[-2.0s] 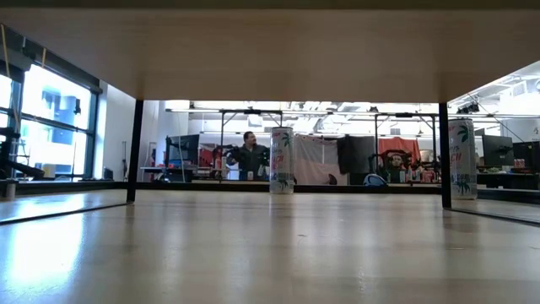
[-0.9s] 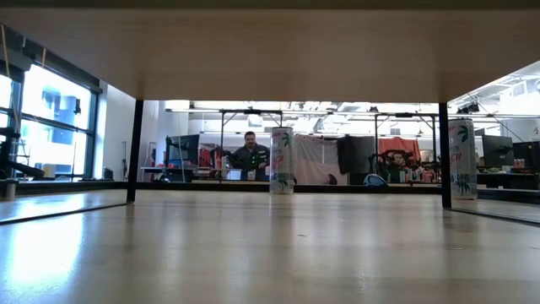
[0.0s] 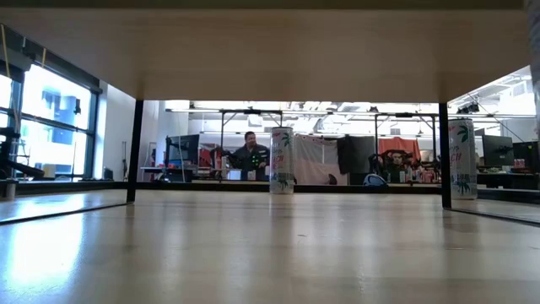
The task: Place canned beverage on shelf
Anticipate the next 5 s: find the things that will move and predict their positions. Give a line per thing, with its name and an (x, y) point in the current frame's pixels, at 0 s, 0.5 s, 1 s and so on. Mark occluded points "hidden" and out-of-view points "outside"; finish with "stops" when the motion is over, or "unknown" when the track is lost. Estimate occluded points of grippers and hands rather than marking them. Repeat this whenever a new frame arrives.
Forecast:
silver and red beverage can: (536, 49) (526, 118) (493, 143) (469, 147) (438, 149) (399, 150) (374, 150) (369, 150) (368, 150) (370, 150) (352, 150)

